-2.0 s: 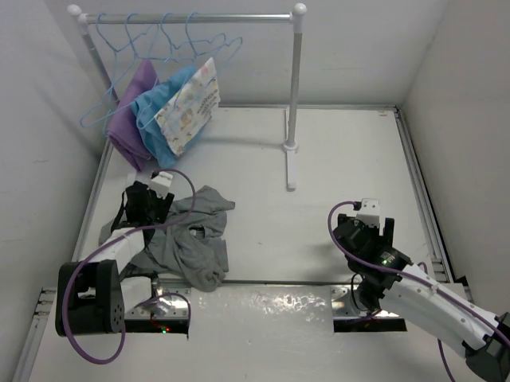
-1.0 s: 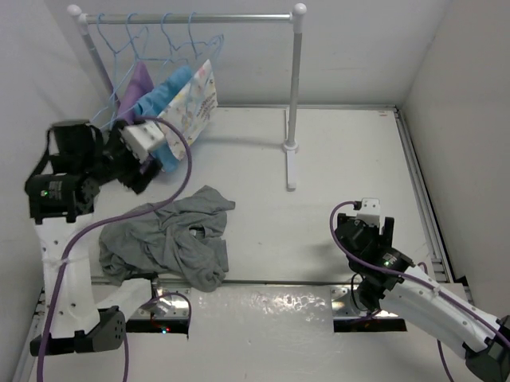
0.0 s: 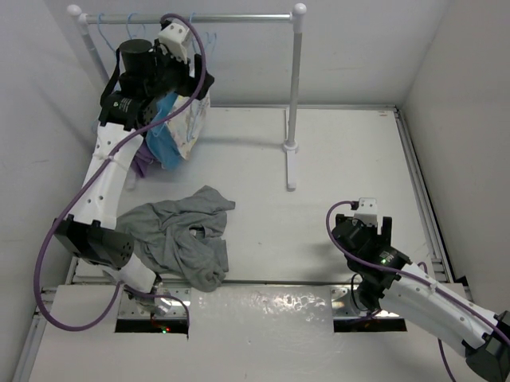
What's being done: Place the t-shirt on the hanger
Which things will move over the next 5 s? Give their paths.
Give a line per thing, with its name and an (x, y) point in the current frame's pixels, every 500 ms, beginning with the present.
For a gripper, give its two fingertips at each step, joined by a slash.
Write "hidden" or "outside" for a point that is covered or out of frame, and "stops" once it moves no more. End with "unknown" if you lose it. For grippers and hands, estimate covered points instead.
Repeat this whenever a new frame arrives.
grey t-shirt: (171, 238) (171, 238) (171, 238) (171, 238) (171, 238) (171, 238) (171, 238) (171, 238) (171, 238) (172, 238) (201, 226)
blue wire hanger: (196, 72) (194, 68) (193, 64) (194, 72) (210, 143) (224, 204) (230, 207) (241, 211) (275, 220) (309, 228) (338, 221)
robot's left gripper: (188, 67)/(211, 77) (194, 71)/(211, 78) (199, 79)/(201, 80) (184, 62)/(186, 63) (201, 153)/(202, 155) (217, 199)/(217, 202) (221, 200)/(220, 203) (221, 194)/(218, 215) (207, 178)/(214, 209) (188, 234)/(194, 246) (216, 170)/(217, 171)
robot's right gripper: (348, 227)/(380, 229) (348, 227)/(380, 229) (348, 227)/(380, 229) (348, 227)/(380, 229) (324, 225)/(354, 219) (258, 203)/(275, 178) (227, 209)/(232, 190) (228, 197)/(229, 196) (268, 225)/(269, 224) (304, 218)/(305, 217) (320, 218)/(321, 217)

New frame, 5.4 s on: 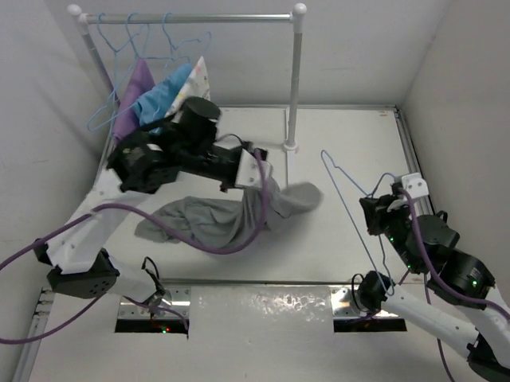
grey t-shirt: (227, 216) (265, 238) (265, 261) (261, 263) (254, 252) (250, 246) stops
blue wire hanger: (364, 215) (361, 221) (350, 229) (344, 233) (342, 235) (340, 236) (336, 236) (326, 236) (305, 230) (286, 220) (279, 218)
robot's left gripper: (273, 180)/(272, 183) (269, 187)/(269, 190) (257, 182)/(262, 198) (246, 235)/(248, 248) (233, 231)/(233, 232) (190, 199)/(194, 209) (223, 183)/(229, 195) (224, 194)/(225, 195) (227, 181)/(228, 183) (229, 185)/(229, 186) (231, 186)/(232, 188)
robot's right gripper: (361, 198)/(363, 198) (353, 203)/(355, 202) (340, 210)/(341, 209) (334, 213)/(335, 213) (333, 215)/(334, 215) (327, 218)/(328, 217) (323, 218)/(325, 218) (315, 222)/(316, 221) (294, 212)/(295, 210) (275, 204)/(276, 203) (258, 212)/(258, 211)

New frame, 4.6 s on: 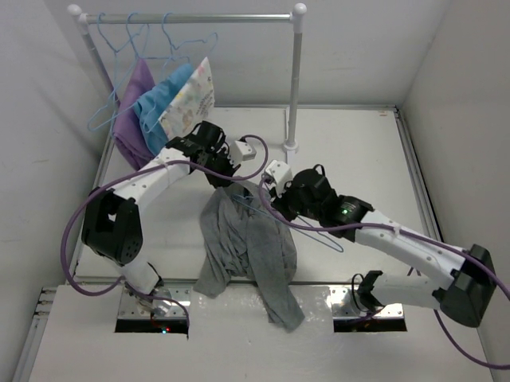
blue wire hanger: (283, 218) (278, 218) (273, 218) (262, 223) (260, 224) (260, 223) (258, 222) (258, 222) (257, 221) (258, 224) (262, 230)
robot's left gripper: (229, 184)/(229, 185) (234, 188)/(234, 189) (245, 200)/(245, 202) (246, 204)/(247, 205) (231, 186)/(242, 205) (201, 177)/(208, 191) (216, 193)/(217, 217) (224, 204)/(224, 206) (234, 213)/(234, 216) (233, 216)/(233, 218) (235, 218)/(235, 220)
robot's right gripper: (272, 203)/(272, 202) (256, 213)/(256, 212) (254, 210)/(254, 208) (244, 212)/(245, 210) (242, 216)/(243, 215) (244, 216)/(244, 215) (243, 216)/(243, 215) (246, 212)/(246, 211) (242, 213)/(242, 211) (249, 227)/(257, 210) (273, 228)/(280, 218)

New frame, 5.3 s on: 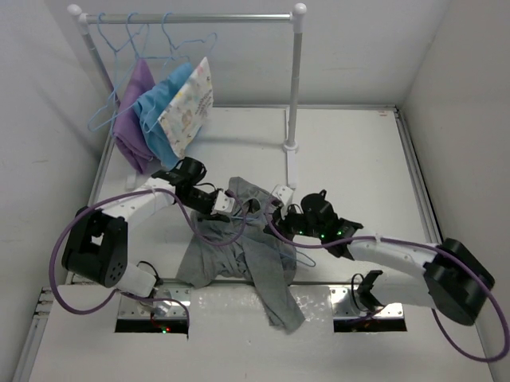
grey t-shirt: (244, 250) (243, 250) (241, 247) (240, 245) (239, 244) (238, 244) (238, 244) (238, 244) (238, 241) stops
blue wire hanger: (265, 233) (258, 229) (253, 226) (249, 226) (244, 226) (241, 227) (240, 226) (240, 226) (235, 216) (230, 211) (229, 219)
robot's left gripper: (231, 220)/(231, 222) (235, 224)/(234, 226) (239, 221)/(238, 223) (238, 222)/(237, 224) (231, 225)/(230, 227) (224, 226)/(223, 228) (224, 225)/(223, 228) (224, 224)/(223, 226) (213, 206)/(213, 208) (211, 201)/(211, 204) (211, 221)/(210, 223)
robot's right gripper: (264, 229)/(264, 228) (249, 227)/(250, 226) (245, 230)/(258, 205) (261, 244)/(271, 218) (253, 229)/(269, 207) (266, 214)/(276, 202) (246, 205)/(258, 200) (250, 207)/(261, 204) (293, 202)/(294, 202) (290, 210)/(302, 206) (259, 198)/(279, 191)

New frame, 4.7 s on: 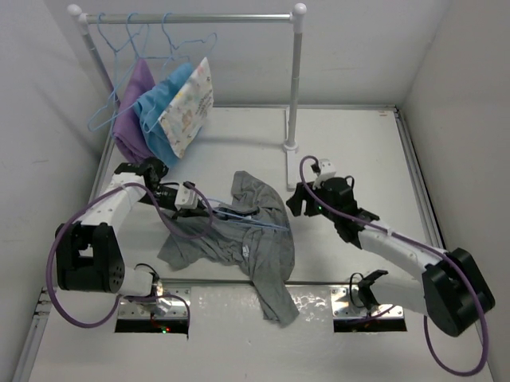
grey t-shirt: (237, 239) (237, 240) (237, 239) (237, 238) (238, 237) (238, 238) (238, 238) (244, 239) (251, 240) (254, 240) (257, 240)
blue wire hanger: (229, 215) (229, 222) (229, 216) (231, 201) (241, 199) (247, 205) (248, 208) (260, 213) (269, 214) stops
robot's left gripper: (211, 213)/(210, 215) (211, 221)/(210, 223) (211, 213)/(210, 216) (210, 202)/(210, 205) (223, 202)/(223, 204) (234, 205)/(234, 207) (236, 208)/(235, 210) (227, 206)/(226, 209) (216, 197)/(215, 211) (255, 186)/(253, 208) (265, 207)/(265, 209)
robot's right gripper: (287, 201)/(304, 198) (254, 210)/(268, 205) (266, 217)/(267, 217) (291, 211)/(292, 211) (296, 201)/(297, 201) (273, 209)/(294, 189) (252, 219)/(258, 209) (264, 221)/(264, 220) (278, 224)/(278, 222) (276, 221)/(276, 219) (277, 226)/(286, 208)

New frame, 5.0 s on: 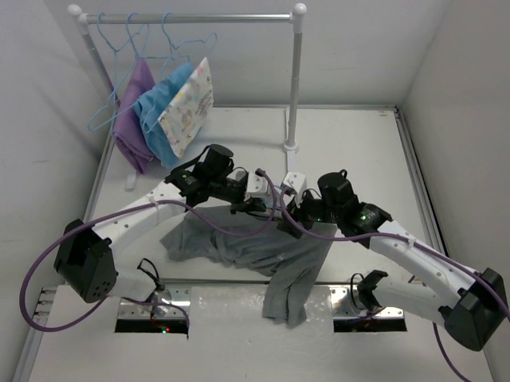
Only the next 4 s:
grey t-shirt: (257, 240) (240, 202) (217, 150) (222, 151) (229, 144) stops
blue wire hanger: (269, 210) (227, 145) (199, 61) (210, 63) (214, 51) (218, 60) stops
robot's left gripper: (265, 207)/(265, 209) (229, 144)/(230, 146) (187, 65)/(189, 67) (209, 70)/(211, 72) (209, 56)/(212, 57) (215, 68)/(217, 70) (194, 83)/(224, 106) (189, 191)/(204, 218) unknown
robot's right gripper: (277, 226)/(286, 207) (308, 191)/(339, 178) (326, 187)/(359, 182) (323, 192)/(356, 186) (319, 197)/(351, 189) (315, 201)/(346, 193) (314, 211)/(345, 203) (322, 222)/(352, 219) unknown

